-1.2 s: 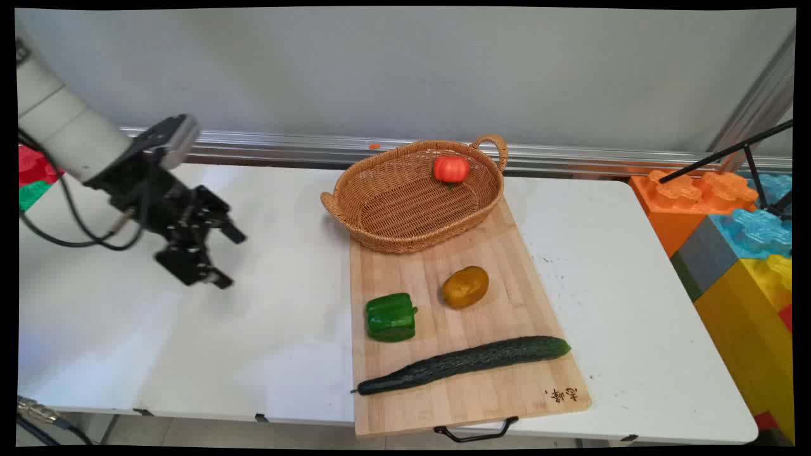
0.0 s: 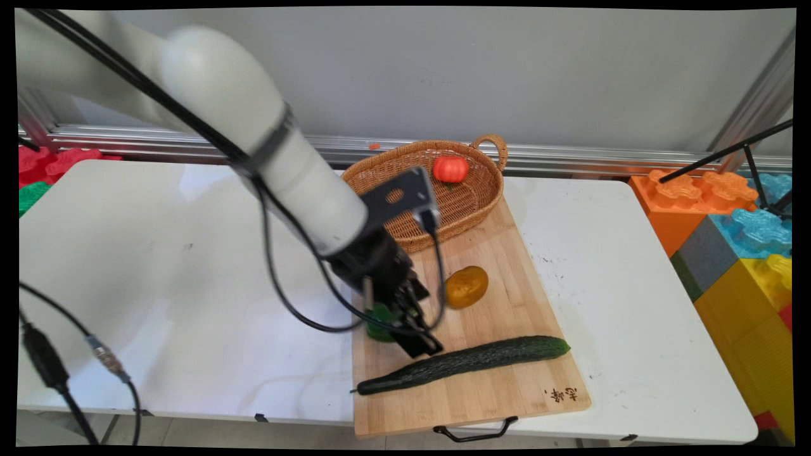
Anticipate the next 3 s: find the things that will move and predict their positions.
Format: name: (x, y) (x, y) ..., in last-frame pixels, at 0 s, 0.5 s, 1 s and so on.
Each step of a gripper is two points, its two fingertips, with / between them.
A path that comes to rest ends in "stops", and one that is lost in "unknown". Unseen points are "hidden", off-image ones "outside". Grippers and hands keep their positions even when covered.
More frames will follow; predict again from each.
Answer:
dark green cucumber: (464, 360) (466, 360) (467, 360) (469, 355) (467, 290) (465, 224) (464, 176)
black robot gripper: (438, 350)/(426, 295) (451, 358)/(439, 312) (463, 367)/(453, 330) (474, 371)/(465, 341) (475, 304)/(467, 276) (476, 238)/(469, 211) (476, 189)/(470, 163)

